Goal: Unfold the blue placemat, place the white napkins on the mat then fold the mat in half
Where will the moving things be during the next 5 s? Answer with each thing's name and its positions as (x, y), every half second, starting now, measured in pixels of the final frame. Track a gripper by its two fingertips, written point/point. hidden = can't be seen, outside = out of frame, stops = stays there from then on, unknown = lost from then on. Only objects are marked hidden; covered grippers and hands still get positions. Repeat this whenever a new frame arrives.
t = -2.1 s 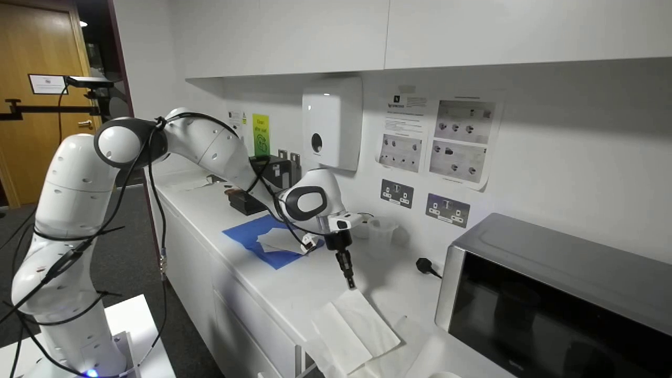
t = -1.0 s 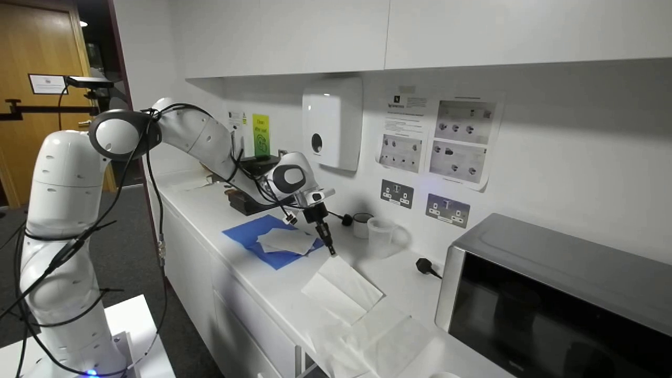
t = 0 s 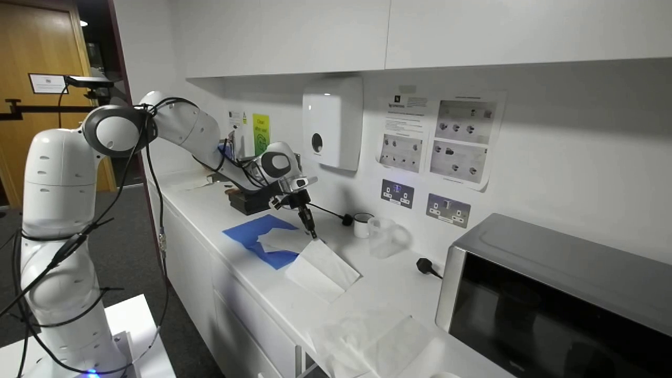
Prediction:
white napkin: (322, 270) (321, 269) (321, 269) (313, 257) (305, 246) (297, 237) (288, 234) (281, 234) (281, 234) (281, 238) (280, 243)
gripper: (316, 240)/(316, 240) (315, 239)/(315, 239) (315, 239)/(315, 239) (310, 233)/(310, 233) (299, 220)/(299, 220) (292, 208)/(292, 208) (282, 204)/(282, 204) (276, 207)/(276, 207) (278, 207)/(278, 207) (279, 205)/(279, 205) (281, 201)/(279, 206)

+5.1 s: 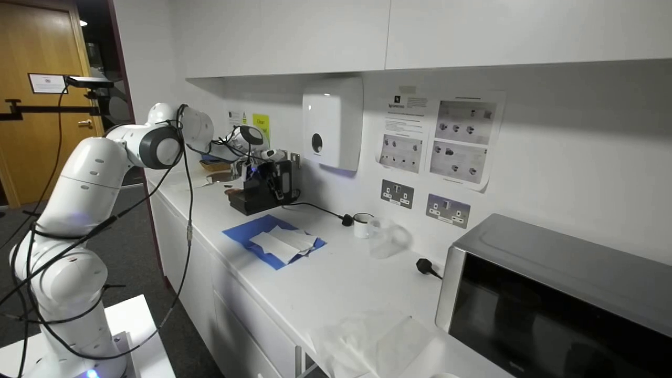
gripper: (282, 199)/(279, 205) (280, 196)/(275, 201) (266, 206)/(259, 205) (249, 221)/(239, 217) (248, 224)/(238, 219) (247, 226)/(236, 222) (241, 222)/(229, 220) (238, 215)/(225, 217) stops

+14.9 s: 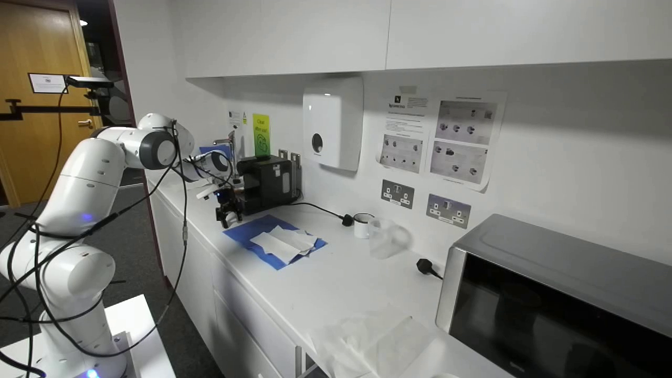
gripper: (240, 223)/(227, 229) (240, 225)/(228, 231) (237, 229)/(231, 232) (235, 231)/(234, 231) (237, 229)/(230, 233) (237, 228)/(223, 234) (233, 226)/(220, 231) (221, 231)/(208, 235) (227, 235)/(213, 242) (232, 234)/(217, 241) (237, 231)/(221, 239)

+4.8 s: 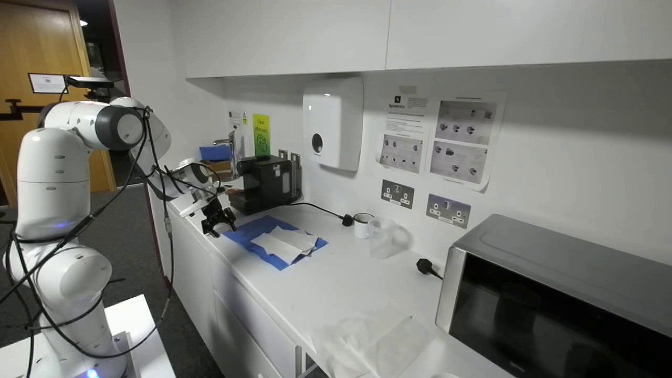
gripper: (235, 233)/(219, 240) (240, 229)/(224, 237) (242, 228)/(226, 236) (239, 232)/(233, 235) (237, 234)/(237, 234) (235, 229)/(234, 229) (233, 222)/(233, 222) (236, 219)/(236, 219) (235, 219)/(234, 219) stops

